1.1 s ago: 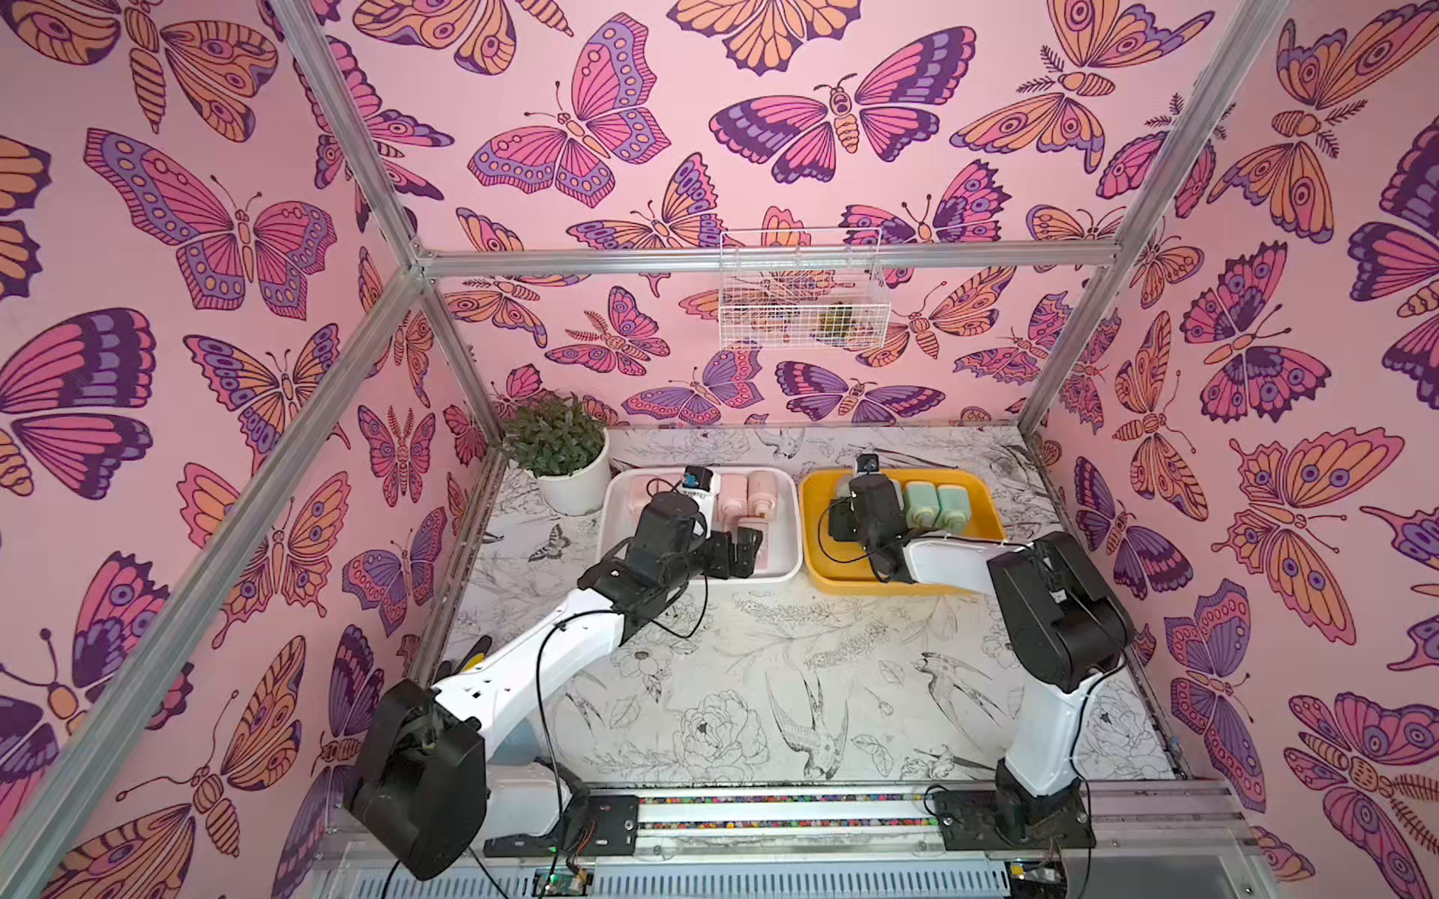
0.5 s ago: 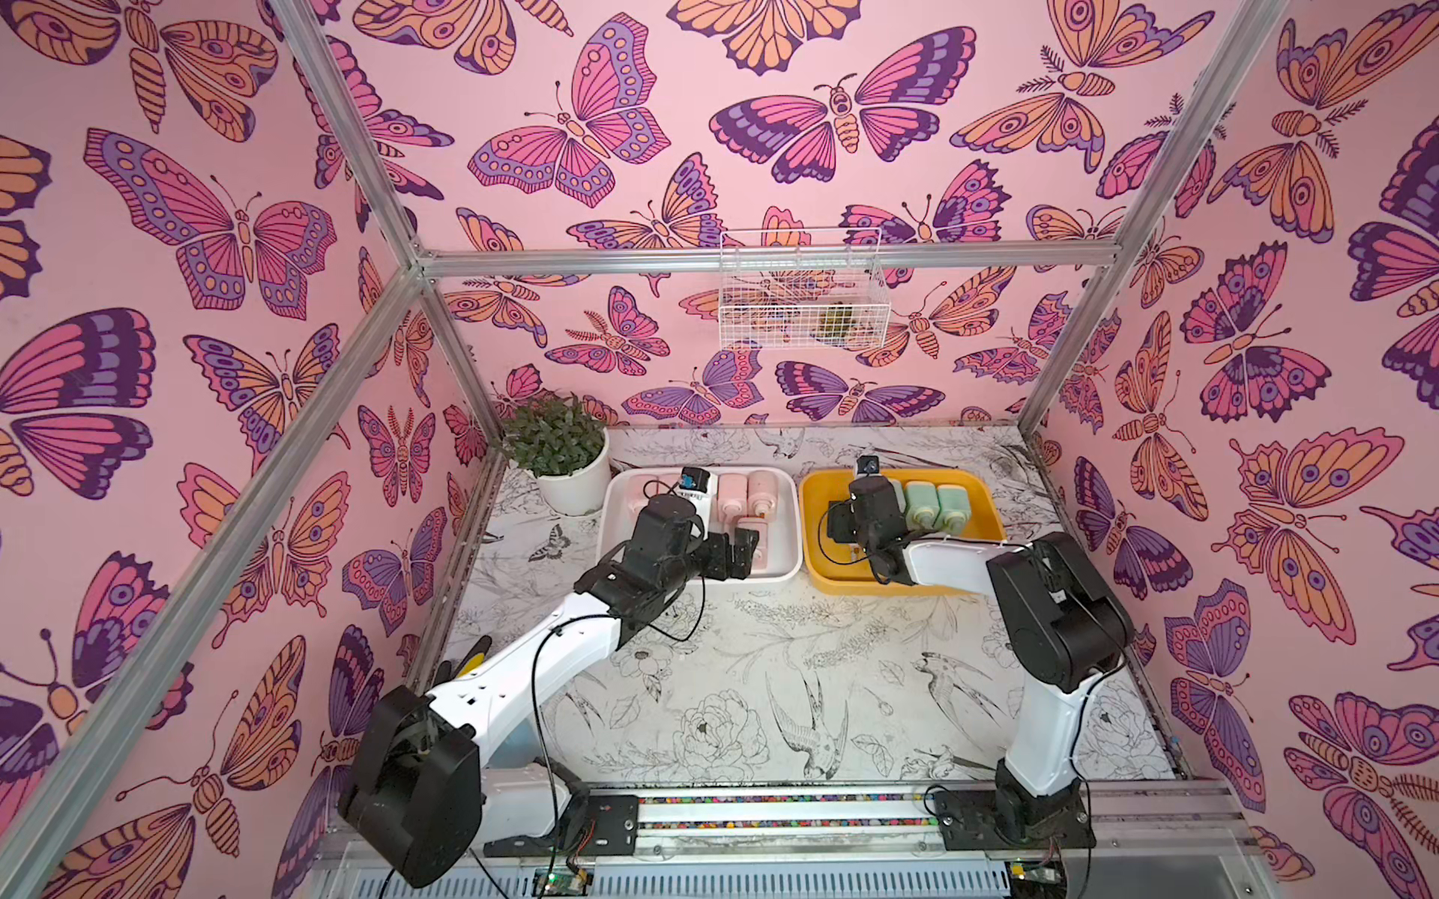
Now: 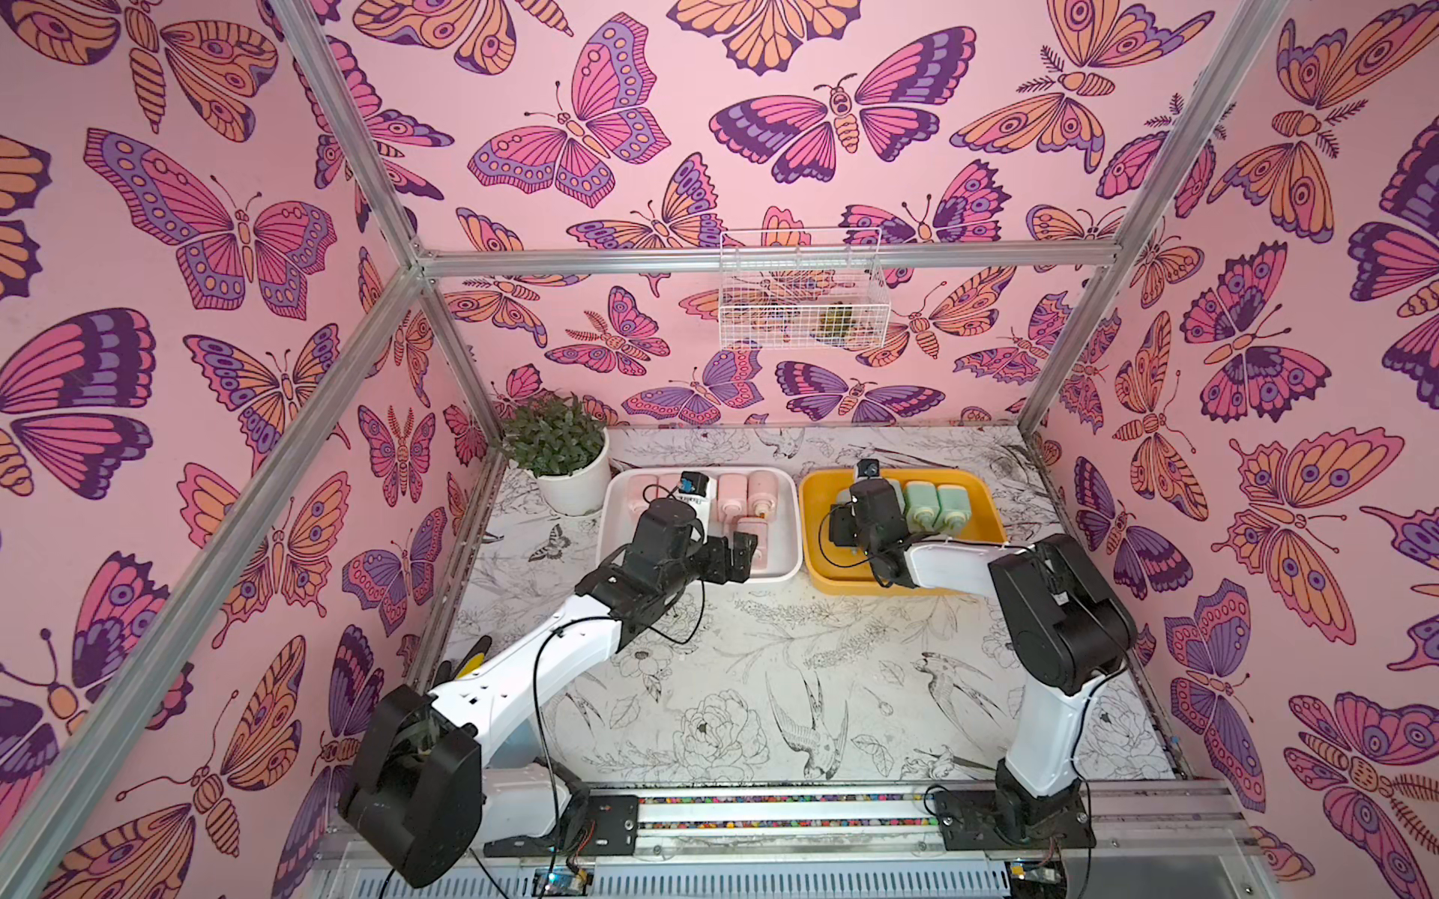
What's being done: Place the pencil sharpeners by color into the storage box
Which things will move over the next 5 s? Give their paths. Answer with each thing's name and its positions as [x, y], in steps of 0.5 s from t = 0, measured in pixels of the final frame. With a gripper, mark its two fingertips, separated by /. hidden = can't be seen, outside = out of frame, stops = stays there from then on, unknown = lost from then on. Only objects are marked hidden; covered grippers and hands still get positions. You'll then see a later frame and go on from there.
robot's left gripper: [701, 531]/[755, 539] [700, 531]/[754, 538] [700, 531]/[754, 539] [699, 531]/[754, 538] [700, 530]/[754, 538] [699, 531]/[753, 539] [695, 527]/[750, 534] [651, 522]/[710, 524] [568, 553]/[626, 556] [570, 551]/[623, 551] [558, 543]/[614, 539]
robot's right gripper: [832, 513]/[866, 513] [832, 514]/[863, 514] [830, 495]/[861, 493] [831, 499]/[862, 498] [832, 489]/[871, 488] [829, 486]/[870, 483] [833, 478]/[878, 475] [874, 492]/[932, 489] [1011, 520]/[1076, 544] [1017, 544]/[1082, 569] [1019, 551]/[1081, 579]

